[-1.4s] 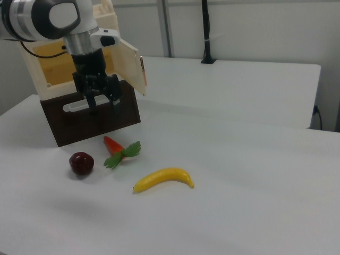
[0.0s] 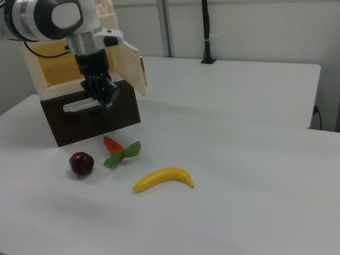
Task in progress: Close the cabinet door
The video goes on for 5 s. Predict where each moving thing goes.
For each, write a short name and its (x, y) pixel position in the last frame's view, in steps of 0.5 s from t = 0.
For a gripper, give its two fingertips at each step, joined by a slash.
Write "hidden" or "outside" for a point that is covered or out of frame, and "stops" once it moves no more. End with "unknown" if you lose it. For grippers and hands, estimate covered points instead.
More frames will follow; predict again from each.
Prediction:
cream cabinet door with orange handle: (127, 62) (127, 62) (127, 62) (127, 62) (124, 63) (104, 65) (86, 63) (77, 59) stops
gripper: (109, 114)/(109, 114) (119, 81)/(118, 81) (134, 40)/(134, 40) (143, 41)/(143, 41) (132, 42)/(132, 42) (108, 48)/(108, 48) (68, 48)/(68, 48) (67, 50)/(67, 50) (74, 67)/(74, 67) (97, 96)/(97, 96) (104, 112)/(104, 112)

